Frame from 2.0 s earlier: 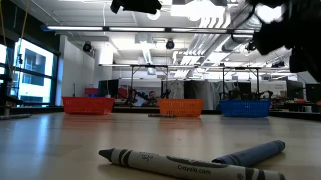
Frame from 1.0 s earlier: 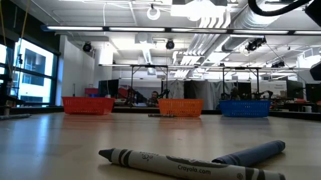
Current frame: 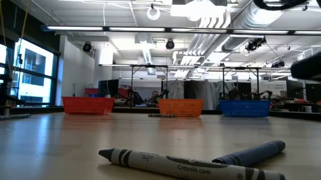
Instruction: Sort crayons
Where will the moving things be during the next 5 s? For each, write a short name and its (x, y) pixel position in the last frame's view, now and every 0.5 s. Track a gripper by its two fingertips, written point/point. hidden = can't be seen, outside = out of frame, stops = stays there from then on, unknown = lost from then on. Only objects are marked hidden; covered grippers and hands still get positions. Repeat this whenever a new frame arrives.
dark crayon: hidden hidden hidden (252, 37) (228, 9) (226, 9) (215, 26) hidden hidden hidden hidden
robot's left gripper: outside outside outside outside outside (122, 6)/(127, 9) (159, 25)/(163, 25) outside outside outside outside
robot's right gripper: outside outside outside (273, 58)/(272, 58) (227, 8)/(227, 8) (225, 8)/(225, 8) (211, 31)/(211, 31) outside outside outside outside

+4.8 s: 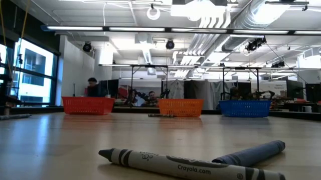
dark crayon: hidden hidden hidden hidden hidden (156, 3) (129, 36) (97, 73) hidden hidden hidden
robot's left gripper: outside outside outside outside outside outside (132, 33)/(133, 33) (103, 73)/(103, 73) (97, 95)/(97, 95) (97, 94)/(99, 95) (110, 82)/(113, 81)
robot's right gripper: outside outside outside outside outside outside (198, 8)/(197, 12) (199, 12)/(199, 17) (199, 14)/(199, 18) (197, 23)/(197, 27) (198, 25)/(198, 28)

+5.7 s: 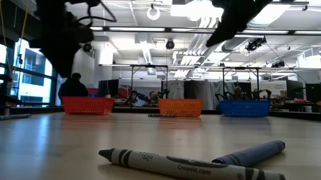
gray crayon: (15, 117) (15, 117) (15, 117) (16, 116) (17, 114) (111, 64) (154, 46) (166, 73) (176, 89) hidden hidden
robot's left gripper: (64, 77)/(69, 77) (17, 94)/(24, 95) (2, 112)/(9, 113) (1, 121)/(7, 122) (22, 114)/(23, 114) (111, 65)/(111, 65) (154, 50)/(154, 50) (165, 78)/(165, 78) (177, 92)/(177, 92) (177, 91)/(179, 91) (180, 75)/(182, 72)
robot's right gripper: (207, 43)/(206, 46) (209, 56)/(208, 58) (209, 55)/(207, 58) (208, 54)/(206, 57) (207, 53)/(205, 55) (202, 46)/(201, 49) (199, 38)/(199, 42) (202, 32)/(202, 36) (204, 35)/(203, 38) (205, 36)/(204, 39) (207, 39)/(206, 43)

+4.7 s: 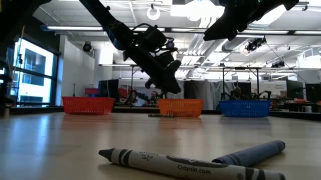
robot's left gripper: (177, 91)/(180, 90) (156, 90)/(157, 89) (150, 94)/(152, 95) (145, 109)/(145, 111) (152, 105)/(153, 108) (153, 105)/(154, 108) (154, 107)/(155, 109) (156, 106)/(157, 108) (154, 113)/(155, 114) (152, 118)/(152, 119) (150, 118)/(151, 119)

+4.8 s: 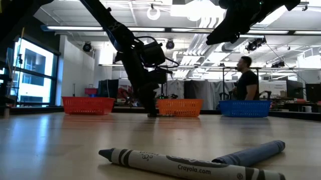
brownish crayon: (161, 116) (156, 115) (130, 102) (119, 60) (117, 27) (113, 25) (113, 25) (108, 42) (102, 65) (96, 87) hidden
robot's left gripper: (150, 120)/(150, 120) (149, 117)/(149, 117) (125, 101)/(125, 101) (111, 57)/(111, 57) (115, 22)/(115, 22) (113, 28)/(113, 28) (113, 28)/(113, 28) (99, 41)/(99, 41) (93, 67)/(93, 67) (87, 90)/(87, 90) (86, 93)/(86, 93)

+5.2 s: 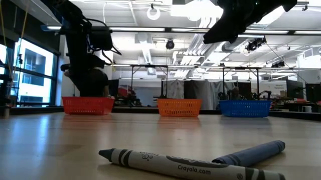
robot's left gripper: (86, 93)/(87, 94) (93, 86)/(96, 87) (81, 71)/(84, 67) (12, 57)/(13, 49) outside (58, 106)/(52, 94) (136, 85)/(136, 78) (164, 50)/(165, 36) (85, 1)/outside outside outside
robot's right gripper: (204, 39)/(204, 43) (204, 40)/(204, 43) (206, 42)/(206, 46) (205, 48)/(205, 51) (196, 52)/(196, 56) (198, 45)/(198, 51) (205, 42)/(203, 48) (208, 42)/(205, 48) (209, 44)/(206, 50) (210, 46)/(207, 51) (211, 47)/(208, 53)

